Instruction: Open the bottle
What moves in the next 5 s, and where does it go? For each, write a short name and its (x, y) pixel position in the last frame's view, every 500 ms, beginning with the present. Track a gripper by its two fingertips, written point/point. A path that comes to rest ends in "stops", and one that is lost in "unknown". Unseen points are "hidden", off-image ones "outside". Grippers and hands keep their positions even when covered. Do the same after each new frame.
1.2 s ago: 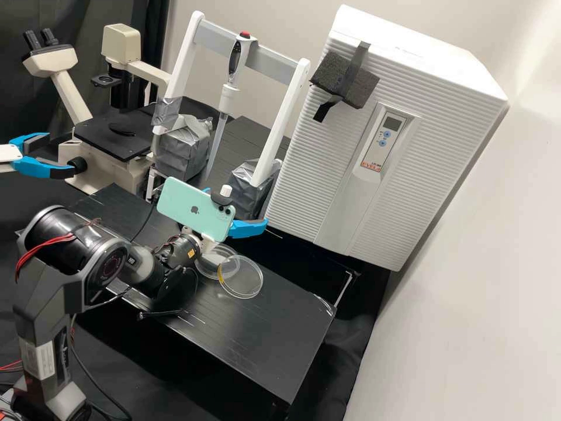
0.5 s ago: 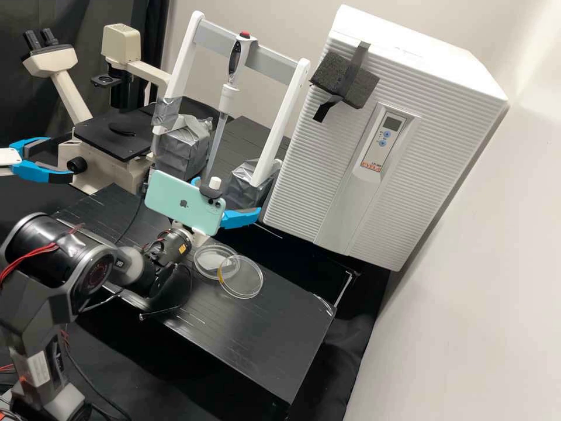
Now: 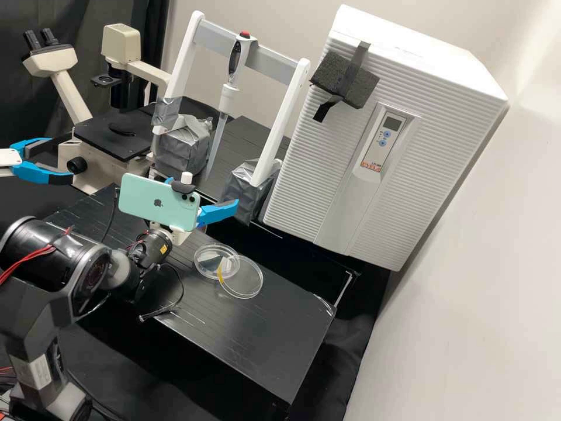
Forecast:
white bottle cap: hidden (191, 203) (191, 203) (191, 203) (191, 203) (191, 203) (191, 203) (191, 202) (191, 197) (189, 195) (178, 205)
robot's left gripper: (66, 177)/(46, 144) (66, 177)/(46, 144) (68, 174)/(49, 140) (69, 175)/(51, 141) (69, 175)/(51, 141) (70, 173)/(50, 140) (70, 172)/(51, 139) (71, 171)/(51, 137) stops
robot's right gripper: (239, 207)/(159, 179) (230, 211)/(151, 190) (208, 196)/(185, 190) (204, 195)/(181, 190) (204, 196)/(181, 191) (204, 196)/(181, 191) (205, 186)/(181, 180) (189, 197)/(163, 194) (177, 214)/(151, 211) (207, 228)/(118, 216) (216, 215)/(122, 191)

